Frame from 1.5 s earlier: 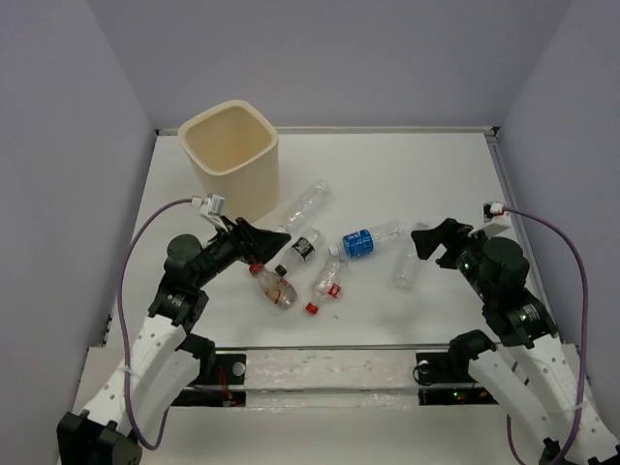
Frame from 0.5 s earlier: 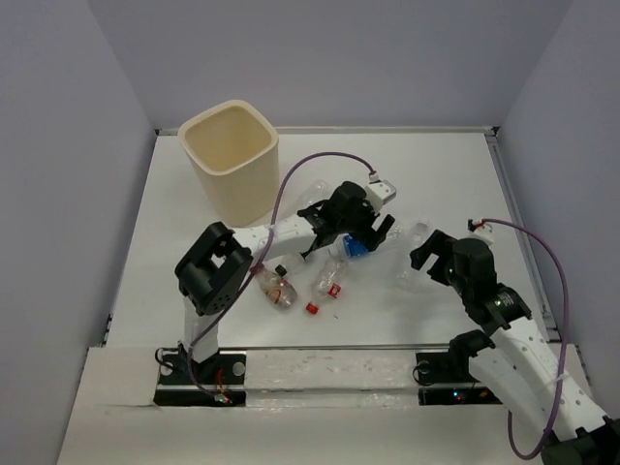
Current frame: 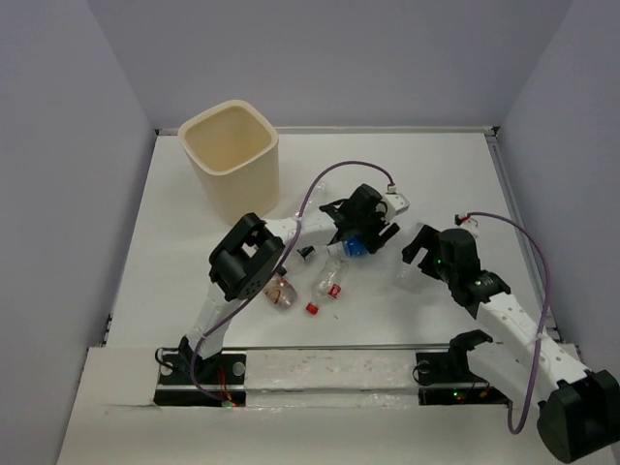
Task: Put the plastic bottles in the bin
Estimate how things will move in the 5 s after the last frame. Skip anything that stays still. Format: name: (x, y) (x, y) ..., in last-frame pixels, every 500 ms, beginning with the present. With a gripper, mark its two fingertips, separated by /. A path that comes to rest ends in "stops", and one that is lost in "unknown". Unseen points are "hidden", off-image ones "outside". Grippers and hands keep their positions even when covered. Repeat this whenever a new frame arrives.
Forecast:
blue-label bottle: (365, 241) (316, 182) (266, 123) (213, 90) hidden hidden hidden hidden hidden hidden hidden
clear bottle with white cap: (410, 257) (411, 246) (413, 236) (414, 220) (320, 163) (243, 96) (224, 147) (216, 170) stops
red-capped bottle with orange label: (274, 286) (274, 286) (274, 286) (274, 286) (274, 286) (274, 286) (274, 286) (276, 285) (279, 282) (274, 257) (256, 184)
robot's left gripper: (370, 227)/(384, 246) (374, 208)/(388, 223) (337, 115)/(357, 125) (198, 73)/(224, 68) (191, 110)/(221, 99) (208, 220)/(233, 208) (240, 281)/(263, 265) (258, 298)/(279, 280) (268, 284)/(272, 280) (264, 271)/(270, 268) (249, 178)/(255, 176)
robot's right gripper: (405, 249)/(432, 263) (404, 239)/(429, 255) (402, 234)/(411, 240) (409, 211)/(419, 215) (317, 153)/(329, 151) (235, 89)/(249, 83) (215, 129)/(243, 115) (282, 169)/(308, 159) (331, 263)/(359, 264) (322, 268)/(344, 273) (327, 262)/(338, 266)

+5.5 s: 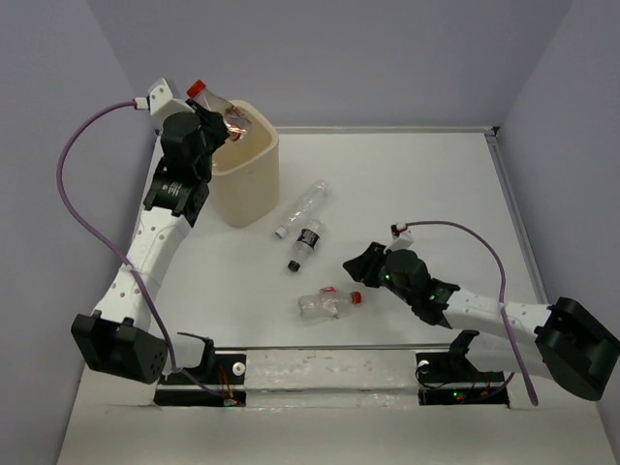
red-capped bottle with orange label: (220, 111) (215, 129) hidden hidden hidden (222, 164) (222, 164) (222, 164) hidden hidden hidden
red-label cola bottle: (328, 303) (326, 304) (326, 304) (296, 234) (262, 153) (230, 98) (239, 145) (240, 154) hidden hidden hidden
black-label bottle: (306, 243) (306, 243) (306, 243) (306, 243) (306, 243) (306, 243) (306, 243) (306, 243) (297, 216) (285, 176) (272, 136)
robot's left gripper: (213, 119)/(219, 114) (194, 136)/(216, 122) (228, 137)/(263, 127) (259, 224)/(291, 225) (249, 248)/(278, 241) (266, 270)/(292, 265) (277, 263)/(304, 261) (295, 238)/(325, 240) (297, 240)/(322, 243) (292, 251)/(307, 253) (269, 149)/(284, 144)
robot's right gripper: (343, 262)/(353, 265) (326, 271)/(352, 263) (320, 300)/(345, 296) (321, 298)/(335, 298) (301, 170)/(319, 167) (222, 104)/(240, 99) (228, 136)/(255, 126) (337, 175)/(350, 172) (356, 190)/(375, 190) (328, 187)/(351, 196) (305, 192)/(327, 202)

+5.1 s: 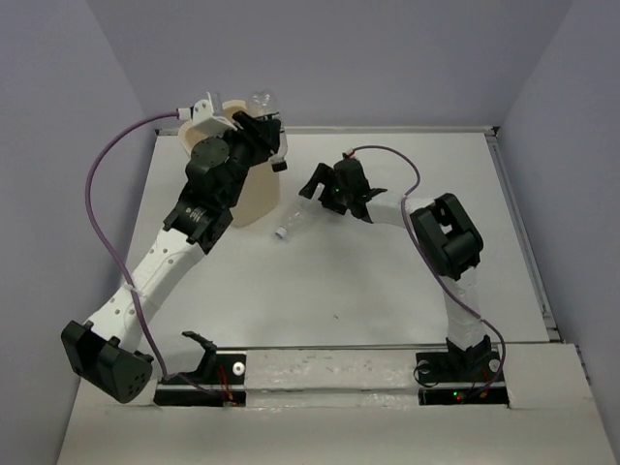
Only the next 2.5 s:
black-label bottle: (269, 129) (212, 99) (227, 148) hidden hidden hidden
slim clear bottle with blue-white cap: (302, 208) (307, 208) (327, 203) (292, 119) (237, 122) (218, 143)
robot's left gripper: (261, 126)/(276, 120) (201, 99)/(216, 87) (199, 125)/(228, 107) (177, 159)/(208, 145) (191, 223)/(222, 213) (181, 226)/(213, 214)
robot's right gripper: (303, 193)/(325, 203) (307, 192)/(322, 200) (326, 185)/(342, 190) (288, 94)/(309, 90) (218, 109)/(245, 95) (241, 119)/(263, 104)

